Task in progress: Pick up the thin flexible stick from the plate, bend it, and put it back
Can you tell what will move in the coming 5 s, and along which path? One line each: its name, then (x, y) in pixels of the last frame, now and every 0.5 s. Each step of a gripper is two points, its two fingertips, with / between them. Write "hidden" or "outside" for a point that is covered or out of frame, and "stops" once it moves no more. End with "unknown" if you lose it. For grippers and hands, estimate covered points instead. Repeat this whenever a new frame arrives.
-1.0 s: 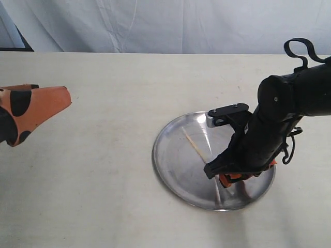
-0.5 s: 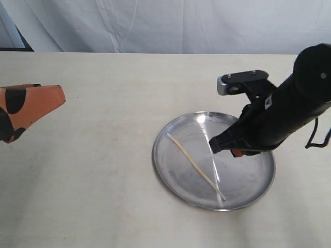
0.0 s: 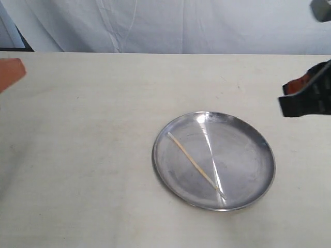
robot's left gripper: (24, 63)/(24, 63) outside outside outside outside outside outside outside outside outside outside
robot's right gripper: (286, 93)/(286, 93) outside outside outside outside outside (319, 137)/(319, 137) outside stops

